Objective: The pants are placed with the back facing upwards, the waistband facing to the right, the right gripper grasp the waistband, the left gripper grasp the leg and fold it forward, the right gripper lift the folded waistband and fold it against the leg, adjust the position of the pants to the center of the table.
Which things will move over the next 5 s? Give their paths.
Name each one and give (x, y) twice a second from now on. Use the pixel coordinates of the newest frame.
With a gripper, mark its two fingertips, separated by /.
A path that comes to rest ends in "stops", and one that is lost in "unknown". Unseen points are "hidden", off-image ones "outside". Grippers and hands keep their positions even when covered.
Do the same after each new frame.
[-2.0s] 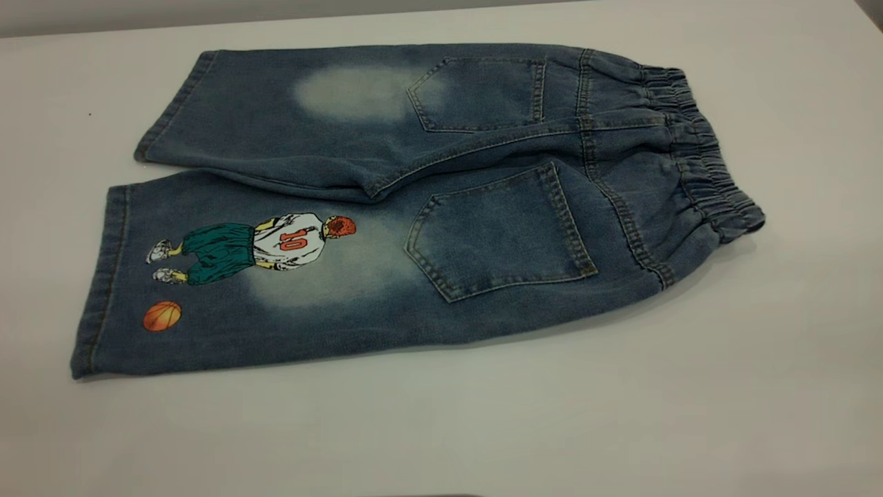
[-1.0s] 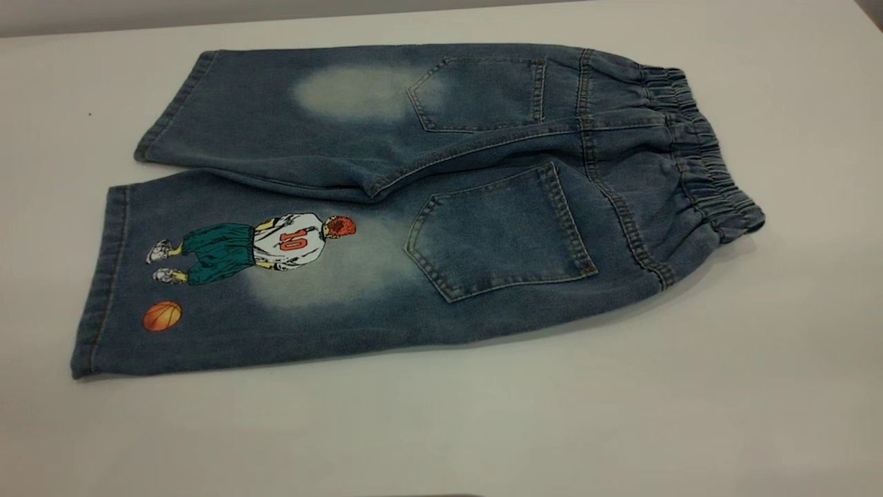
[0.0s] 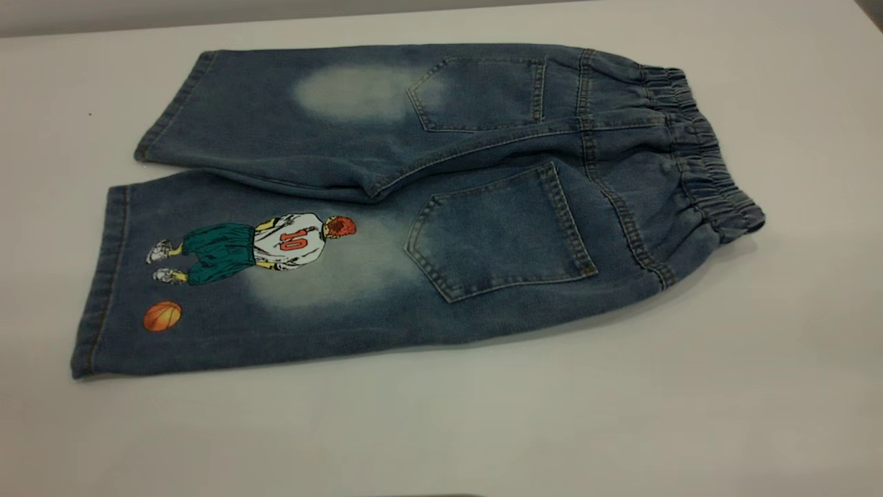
robot's left gripper: outside outside outside/(19, 108) outside/(37, 117) outside/(37, 109) outside/(37, 109) outside/(38, 118) outside/(51, 207) (37, 324)/(98, 315) (64, 365)/(123, 357) (89, 367)/(108, 364)
robot's right gripper: outside outside outside (759, 134)/(816, 172) (716, 189)/(765, 225) (705, 205)/(752, 241) (701, 203)/(717, 216) (697, 202)/(699, 204) (695, 206)/(698, 208) stops

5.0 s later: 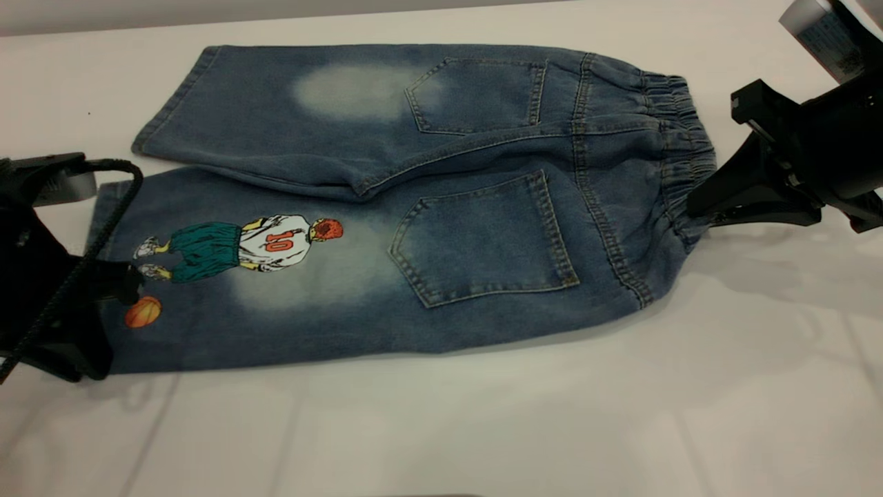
blue denim pants: (392, 203) (395, 180) (366, 135) (389, 124) (412, 114) (431, 104) (432, 101) (433, 99) (433, 99) (422, 99) (405, 103)
robot's left gripper: (89, 367)/(108, 364) (55, 246)/(59, 245) outside (81, 23)/(85, 22) (150, 40)/(153, 39) (190, 29)/(196, 29) outside (173, 39)/(215, 49) (269, 70)/(307, 81) (317, 125)/(352, 135) (335, 123)/(371, 135)
robot's right gripper: (691, 208)/(694, 210) (694, 155)/(696, 157) (713, 26)/(716, 28) (693, 13)/(696, 15) (695, 26)/(697, 27) (683, 27)/(695, 32) outside/(720, 19) (666, 63)/(710, 92) (660, 105)/(702, 125) (633, 112)/(670, 137) (619, 129)/(626, 134)

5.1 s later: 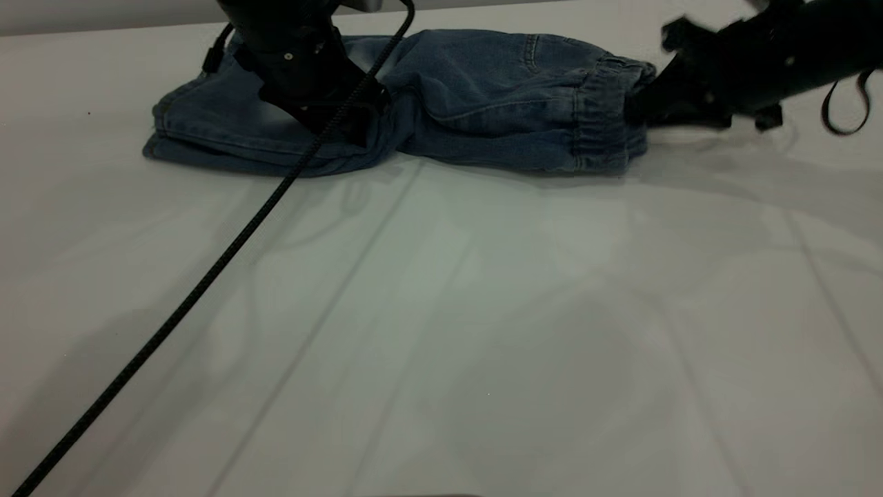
blue denim pants: (400, 104) (440, 109) (441, 109) (441, 109) (439, 107) (445, 103) (463, 98) (470, 95) (448, 93) (427, 92) (434, 95)
robot's left gripper: (340, 124)/(376, 135) (376, 115)/(413, 124) (400, 111)/(438, 118) (399, 112)/(438, 119) (401, 123)/(438, 130) (401, 132)/(439, 139) (388, 78)/(425, 89) (254, 56)/(296, 63) (256, 112)/(295, 118) (311, 127)/(349, 131) (376, 129)/(415, 135)
robot's right gripper: (626, 114)/(628, 116) outside (647, 13)/(666, 30) (648, 56)/(693, 81) (611, 81)/(647, 107) (589, 73)/(596, 78) (609, 74)/(612, 76) (661, 3)/(664, 5) outside outside outside

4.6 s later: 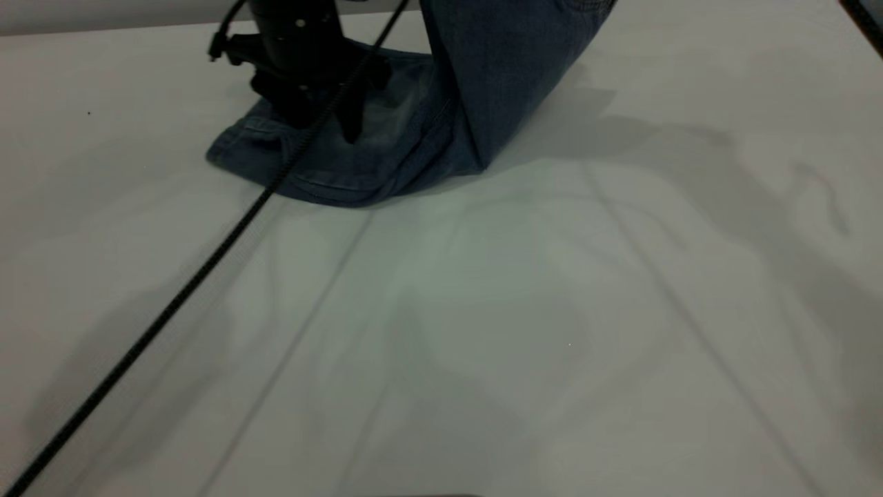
blue denim pants: (421, 91) (439, 97) (438, 101) (415, 113) (402, 123) (402, 123) (401, 123) (392, 125) (396, 124) (418, 117) (437, 112)
robot's left gripper: (328, 126)/(367, 131) (355, 116)/(394, 126) outside outside outside outside (428, 40)/(465, 54) (331, 88)/(361, 111) (344, 142)/(375, 159) (394, 146)/(435, 142) (409, 66)/(450, 61)
robot's right gripper: outside outside outside (288, 0)/(301, 6) outside outside outside outside outside outside outside

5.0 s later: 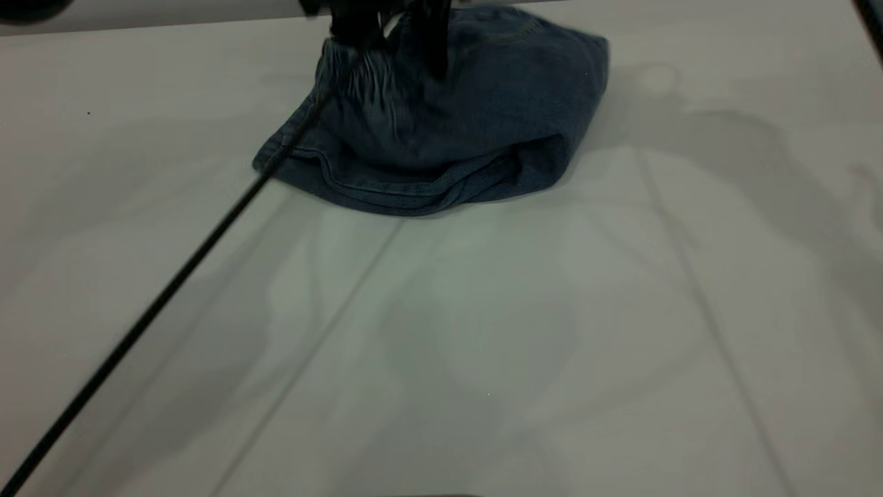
robot's left gripper: (409, 66)/(450, 61) outside outside outside outside outside outside outside outside outside outside

